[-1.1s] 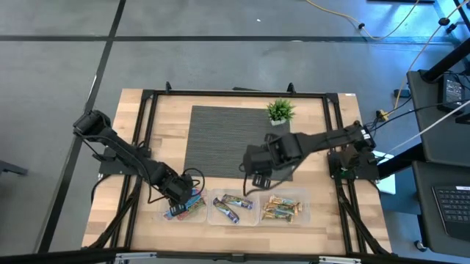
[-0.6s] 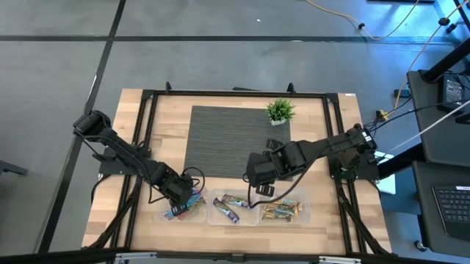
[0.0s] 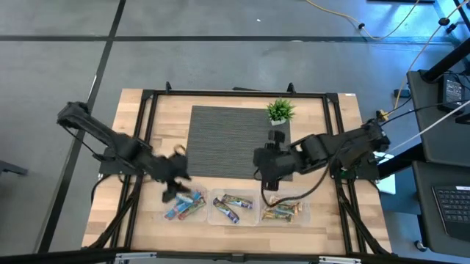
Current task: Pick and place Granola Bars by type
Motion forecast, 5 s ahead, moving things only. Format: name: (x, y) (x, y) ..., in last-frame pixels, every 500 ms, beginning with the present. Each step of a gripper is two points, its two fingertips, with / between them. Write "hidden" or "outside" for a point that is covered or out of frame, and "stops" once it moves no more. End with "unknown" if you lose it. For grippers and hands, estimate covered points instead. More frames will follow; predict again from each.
robot's left gripper: (191, 183)/(191, 192) (181, 139)/(182, 150) (175, 116)/(179, 125) (182, 122)/(185, 131) (186, 124)/(188, 132) (186, 123)/(188, 130) (183, 117)/(186, 123) (180, 111)/(183, 117) stops
robot's right gripper: (258, 164)/(259, 155) (256, 160)/(257, 152) (278, 147)/(280, 140) (288, 144)/(289, 137) (289, 142)/(290, 136) (290, 143)/(291, 137) (293, 139)/(295, 133) stops

